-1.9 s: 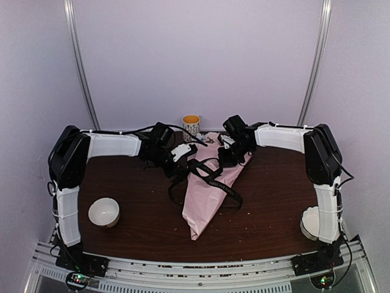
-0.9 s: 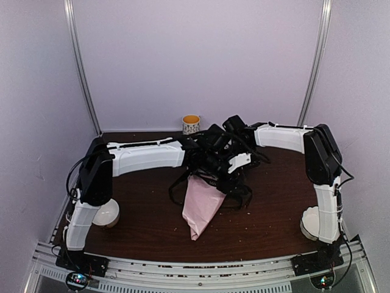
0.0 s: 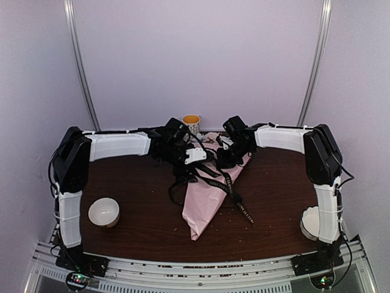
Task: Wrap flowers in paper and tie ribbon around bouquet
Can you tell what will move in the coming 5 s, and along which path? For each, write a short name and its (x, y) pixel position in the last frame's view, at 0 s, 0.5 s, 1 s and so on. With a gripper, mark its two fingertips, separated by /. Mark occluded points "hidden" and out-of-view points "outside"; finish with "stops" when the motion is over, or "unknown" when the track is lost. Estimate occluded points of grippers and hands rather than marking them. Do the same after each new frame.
black printed ribbon: (213, 185) (213, 185) (214, 183) (211, 182) (210, 182) (210, 183) (210, 183) (210, 182) (210, 179) stops
robot's left gripper: (196, 159)/(196, 181) (195, 166)/(195, 178) (195, 172)/(195, 172) (196, 159)/(196, 159) (198, 159)/(198, 159) (198, 159)/(198, 159) (198, 159)/(198, 159) (196, 158)/(196, 158) (194, 159)/(194, 159) (196, 162)/(196, 162) (197, 164)/(197, 164)
robot's right gripper: (218, 167)/(218, 167) (218, 167)/(218, 167) (216, 169)/(216, 169) (209, 181)/(210, 181) (204, 184)/(208, 183) (211, 165)/(217, 164) (206, 178)/(212, 176) (208, 185)/(208, 185) (217, 169)/(217, 169) (226, 165)/(231, 165) (222, 156)/(230, 156)

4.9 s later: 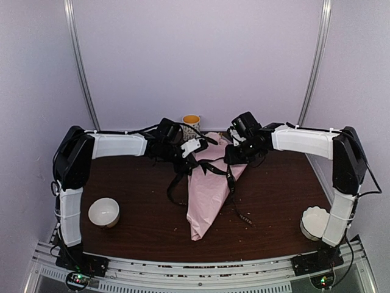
robot's left gripper: (197, 165)/(197, 165) (194, 163)/(197, 172) (177, 159)/(181, 169) (177, 180)/(179, 182) (181, 168)/(181, 168) (199, 170)/(199, 170) (203, 173)/(203, 173) (201, 172)/(203, 184) (191, 141)/(196, 160) (206, 162)/(206, 177) (206, 169)/(206, 169)
robot's right gripper: (225, 161)/(233, 160) (218, 159)/(225, 158) (220, 168)/(228, 166) (223, 169)/(223, 169) (224, 168)/(231, 167) (226, 174)/(228, 173) (229, 167)/(229, 167) (227, 167)/(228, 167) (227, 167)/(227, 167) (225, 165)/(226, 165) (226, 163)/(227, 163)

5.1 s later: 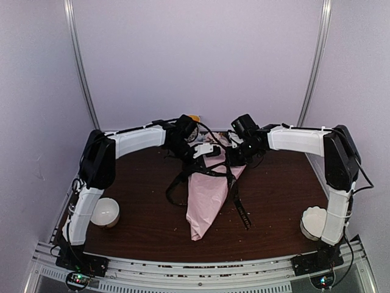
black printed ribbon: (210, 180) (208, 175) (207, 176) (207, 176) (207, 176) (207, 175) (207, 175) (204, 175) (198, 177) (199, 179) (200, 183)
robot's left gripper: (206, 172)/(206, 172) (206, 163)/(206, 163) (205, 164)/(205, 164) (204, 163)/(204, 163) (203, 163)/(203, 163) (202, 161)/(202, 161) (203, 160)/(203, 160) (200, 161)/(200, 161) (199, 160)/(199, 160) (197, 164)/(198, 170) (199, 172)/(199, 188)
robot's right gripper: (226, 163)/(229, 163) (228, 157)/(236, 156) (227, 158)/(234, 156) (217, 169)/(221, 167) (207, 171)/(211, 169) (210, 164)/(216, 162) (207, 170)/(212, 168) (205, 178)/(206, 178) (202, 190)/(202, 189) (210, 193)/(210, 193) (218, 194)/(218, 194)

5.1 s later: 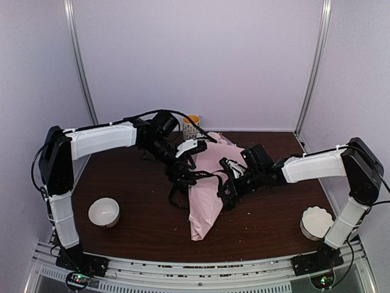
robot's left gripper: (195, 169)/(195, 184) (177, 176)/(180, 185) (179, 187)/(179, 187) (187, 192)/(187, 192) (175, 166)/(180, 191) (173, 169)/(176, 175) (185, 178)/(186, 187) (187, 184)/(186, 194) (170, 185)/(173, 194) (169, 194)/(169, 194) (198, 204)/(198, 204)

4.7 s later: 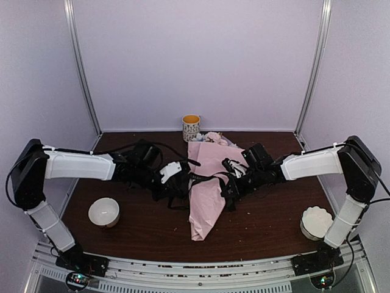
pink paper-wrapped bouquet: (211, 178) (211, 178) (211, 178) (211, 178) (211, 178) (211, 178) (213, 178) (214, 178) (217, 172) (220, 166) (220, 167)
black printed ribbon: (199, 186) (211, 189) (208, 190) (207, 190) (207, 189) (207, 187) (204, 180) (204, 178) (208, 179) (213, 181) (223, 180)
robot's left gripper: (180, 194)/(180, 194) (203, 214)/(203, 225) (199, 189)/(198, 217) (178, 177)/(183, 189) (178, 189)/(182, 202) (185, 193)/(185, 193) (170, 174)/(170, 174) (183, 163)/(183, 163) (129, 184)/(129, 184) (126, 181)/(126, 181) (123, 181)/(123, 181)
robot's right gripper: (222, 195)/(222, 195) (224, 191)/(224, 191) (224, 191)/(224, 191) (224, 191)/(224, 191) (224, 191)/(224, 191) (223, 191)/(223, 191) (226, 177)/(226, 177) (200, 158)/(200, 158) (305, 165)/(305, 165) (327, 178)/(327, 178) (330, 181)/(330, 181)

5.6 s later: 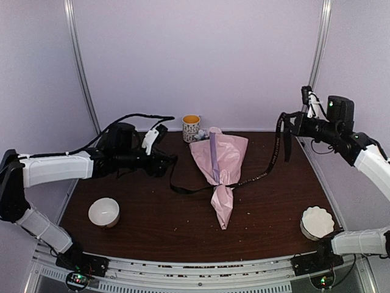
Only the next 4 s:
black printed ribbon: (235, 180) (229, 174) (220, 181) (213, 186) (206, 190) (210, 188) (205, 188) (209, 190) (214, 192)
robot's left gripper: (171, 158)/(175, 162) (207, 122)/(206, 150) (232, 138)/(231, 143) (222, 122)/(222, 122) (223, 117)/(223, 118) (228, 117)/(228, 117) (213, 118)/(213, 118) (219, 122)/(219, 122) (222, 122)/(225, 130)
robot's right gripper: (282, 118)/(282, 118) (235, 96)/(235, 96) (229, 103)/(229, 103) (225, 168)/(231, 157) (202, 211)/(205, 206) (205, 215)/(208, 211) (201, 193)/(205, 183) (213, 151)/(224, 145) (223, 140)/(223, 140)

